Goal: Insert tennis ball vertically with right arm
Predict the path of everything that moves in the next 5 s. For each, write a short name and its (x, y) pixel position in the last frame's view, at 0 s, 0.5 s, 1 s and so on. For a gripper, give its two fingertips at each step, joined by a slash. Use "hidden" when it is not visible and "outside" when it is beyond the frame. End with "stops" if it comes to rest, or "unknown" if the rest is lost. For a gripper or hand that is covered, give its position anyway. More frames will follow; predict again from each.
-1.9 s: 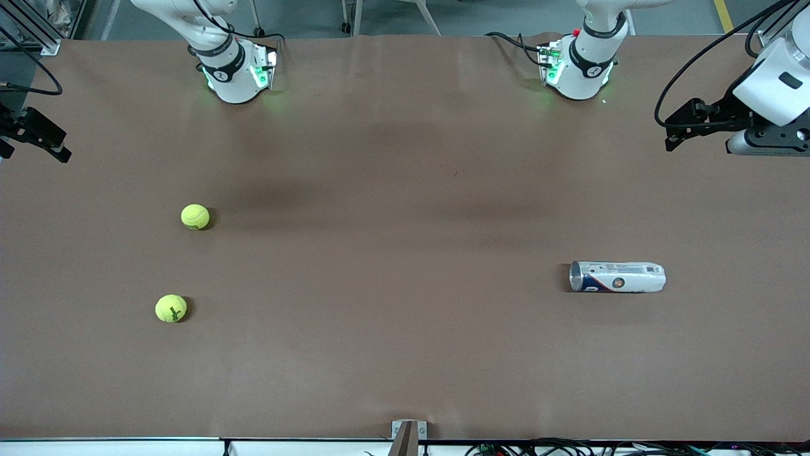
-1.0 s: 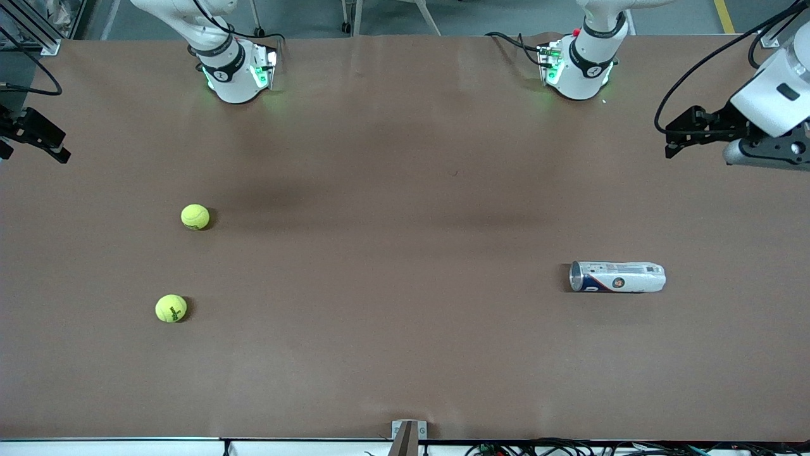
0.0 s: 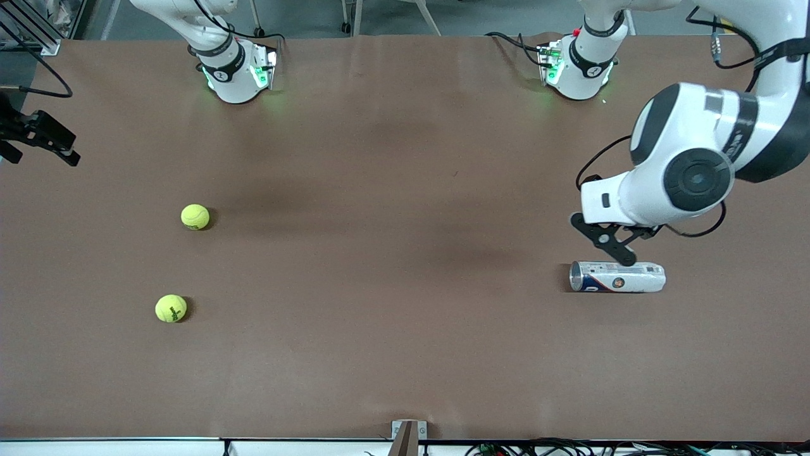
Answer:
robot's left gripper: (589, 197)/(625, 225) (598, 212)/(617, 248) (602, 232)/(613, 268) (606, 244)/(612, 280) (604, 249)/(608, 285) (608, 252)/(614, 287) (608, 255)/(613, 290) (605, 256)/(610, 290) (607, 259)/(612, 291) stops
robot's right gripper: (21, 160)/(75, 162) (27, 162)/(80, 164) (42, 178)/(92, 179) (25, 191)/(75, 192) (43, 189)/(89, 187) (86, 210)/(127, 205) (116, 221)/(153, 215) (137, 217)/(172, 212) (150, 217)/(183, 212) (154, 217)/(186, 212) (158, 215)/(190, 211)

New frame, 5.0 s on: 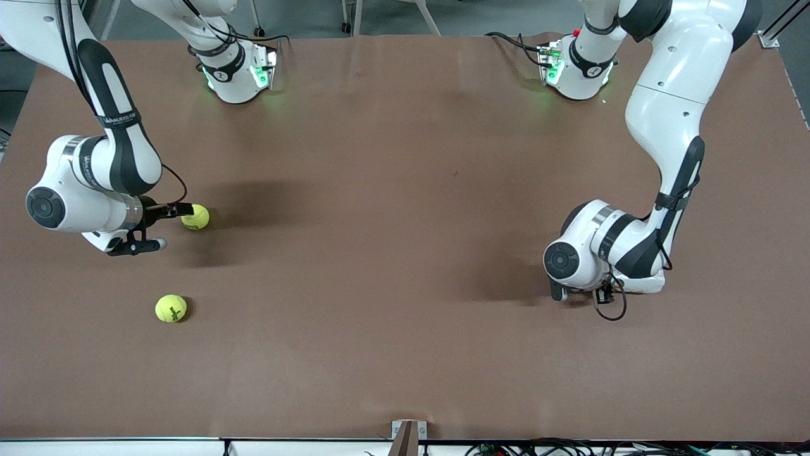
white tennis ball can: (616, 277) (605, 279) (588, 282) (559, 281) (517, 277) (465, 276) (415, 272) (377, 258) (356, 246) stops
robot's left gripper: (607, 265)/(611, 288) (593, 265)/(598, 288) (588, 269)/(594, 293) (566, 271)/(572, 296) (518, 264)/(523, 290) (462, 266)/(468, 292) (411, 263)/(416, 289) (368, 247)/(373, 271) (347, 235)/(354, 258) stops
robot's right gripper: (158, 215)/(190, 211) (159, 215)/(191, 211) (160, 215)/(192, 211) (167, 214)/(198, 211) (172, 218)/(202, 215) (174, 218)/(203, 215) (176, 217)/(205, 214) (177, 216)/(206, 213) (178, 216)/(206, 213) stops

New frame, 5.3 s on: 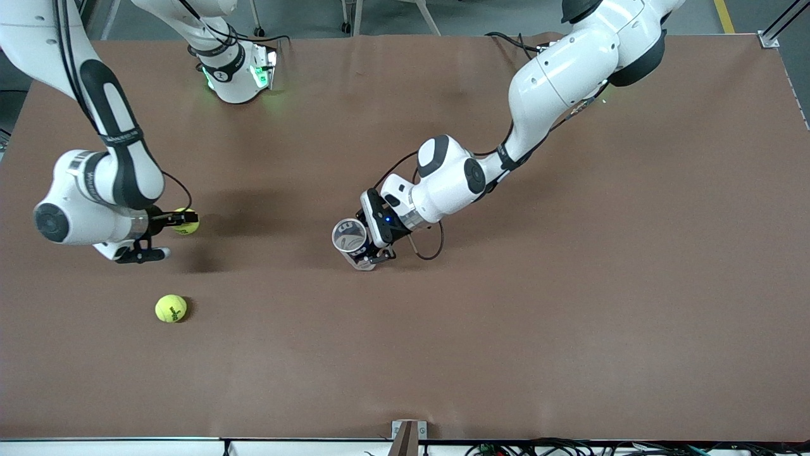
yellow tennis ball: (185, 222) (186, 240) (241, 249) (281, 243) (321, 237) (346, 234) (351, 237) (354, 239) (355, 241) stops
robot's right gripper: (175, 219)/(195, 217) (177, 240)/(198, 235) (236, 250)/(254, 241) (300, 246)/(319, 234) (335, 233)/(355, 222) (338, 231)/(358, 221) (342, 229)/(364, 219) (332, 234)/(362, 219) (246, 264)/(279, 255) (165, 277)/(204, 271) (138, 302)/(176, 300)

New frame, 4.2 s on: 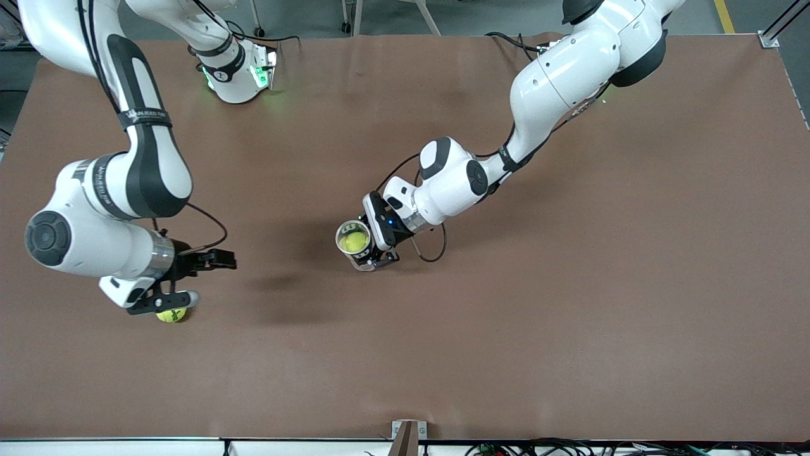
yellow tennis ball: (171, 308) (171, 308) (171, 308) (171, 308) (171, 308) (171, 308) (171, 307) (172, 307) (211, 291) (272, 266) (313, 249)
robot's right gripper: (197, 271)/(234, 264) (137, 292)/(176, 289) (145, 302)/(181, 301) (143, 306)/(178, 305) (144, 308)/(178, 308) (147, 308)/(182, 307) (152, 307)/(184, 307) (157, 308)/(180, 307) (178, 296)/(201, 294) (256, 264)/(276, 260) (314, 245)/(335, 244)

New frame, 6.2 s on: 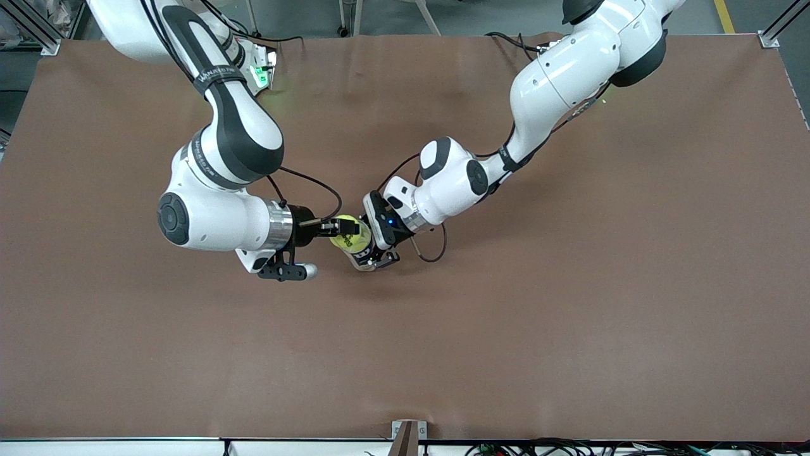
yellow tennis ball: (344, 232) (352, 235) (355, 238) stops
robot's left gripper: (353, 235)/(361, 262) (353, 235)/(361, 261) (354, 236)/(362, 262) (354, 235)/(362, 262) (365, 229)/(375, 261) (382, 227)/(390, 260) (420, 230)/(428, 264) (491, 244)/(509, 278) (531, 246)/(563, 274) (573, 228)/(619, 246) (648, 202)/(705, 212)
robot's right gripper: (336, 229)/(358, 228) (336, 229)/(358, 228) (328, 229)/(360, 228) (291, 240)/(323, 243) (162, 237)/(203, 244) (87, 228)/(128, 236) outside/(39, 204) outside/(29, 206) outside/(40, 201) (3, 180)/(55, 186) (3, 179)/(56, 184)

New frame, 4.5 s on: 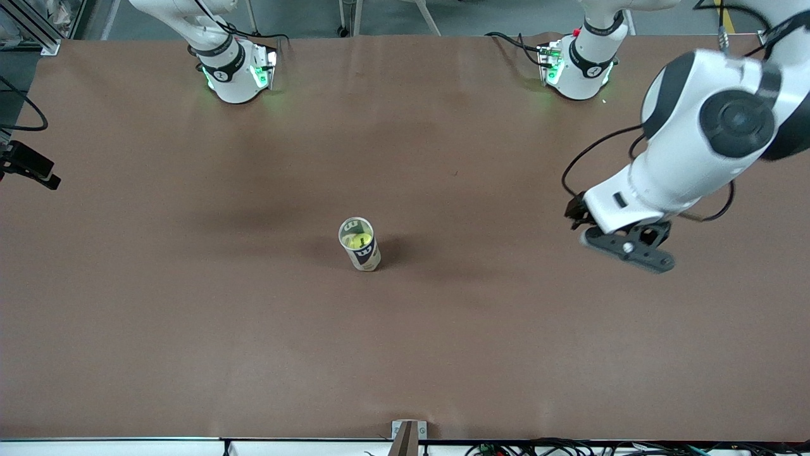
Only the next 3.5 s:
robot's left gripper: (574, 227)/(621, 244) (650, 200)/(707, 210) (664, 169)/(722, 173) (657, 170)/(712, 169) (655, 166)/(709, 166) (650, 166)/(703, 166) (659, 158)/(713, 158) (663, 161)/(716, 159)

